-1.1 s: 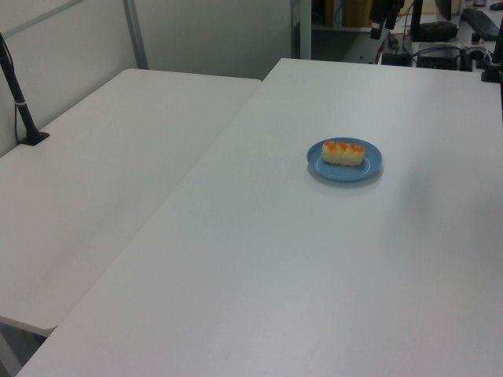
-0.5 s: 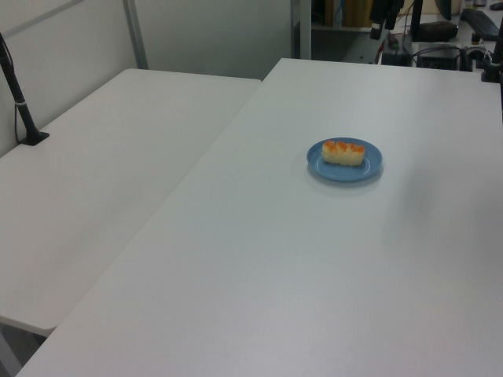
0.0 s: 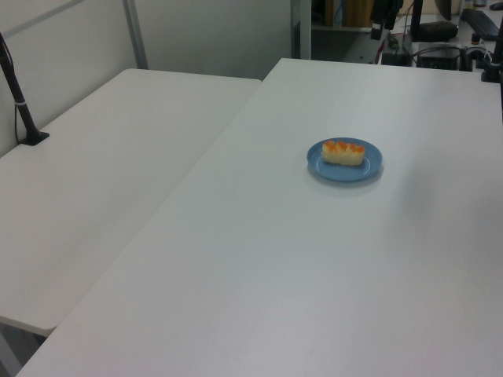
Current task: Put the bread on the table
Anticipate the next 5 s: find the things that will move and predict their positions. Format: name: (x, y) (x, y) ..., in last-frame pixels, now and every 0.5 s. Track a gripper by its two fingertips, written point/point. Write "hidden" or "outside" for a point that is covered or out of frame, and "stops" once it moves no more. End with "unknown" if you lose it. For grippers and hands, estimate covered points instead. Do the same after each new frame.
toasted bread loaf: (343, 153) (343, 153) (343, 153) (343, 153) (343, 153) (343, 153) (343, 154) (336, 144) (317, 127) (291, 132) (277, 147)
gripper: (390, 30)/(377, 40) (389, 31)/(377, 40) (383, 43)/(373, 54) (361, 75)/(351, 88) (354, 114)/(348, 131) (350, 136)/(346, 154) (349, 147)/(346, 159) (344, 144)/(343, 148) (322, 116)/(321, 119) (296, 124)/(295, 126) (280, 145)/(279, 148)

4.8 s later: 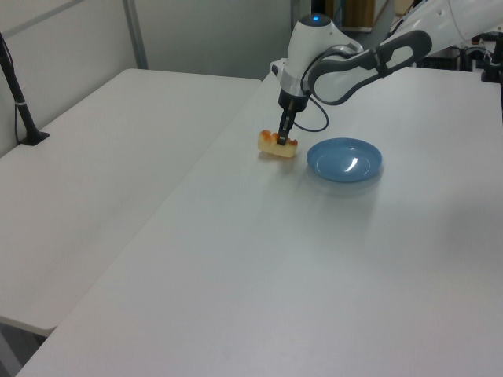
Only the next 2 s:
gripper: (283, 141)/(282, 144) (281, 138)/(277, 149) (303, 92)/(291, 108) (367, 41)/(351, 54) (386, 36)/(371, 47)

